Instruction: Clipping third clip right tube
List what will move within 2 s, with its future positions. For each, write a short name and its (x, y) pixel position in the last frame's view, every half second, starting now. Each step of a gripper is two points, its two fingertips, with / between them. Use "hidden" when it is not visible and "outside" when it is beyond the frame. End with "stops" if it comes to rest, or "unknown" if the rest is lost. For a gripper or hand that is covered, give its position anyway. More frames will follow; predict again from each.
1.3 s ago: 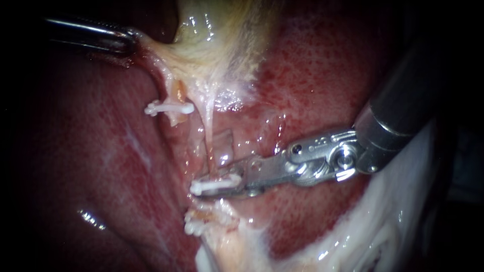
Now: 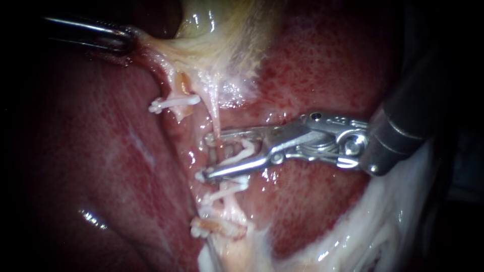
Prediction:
white surgical clip: (229, 156) (219, 153) (215, 149) (210, 142) (207, 138)
right gripper: (198, 177)/(206, 139) (190, 173)/(190, 136) (186, 169)/(182, 134) (180, 155)/(178, 136) (177, 146)/(175, 137)

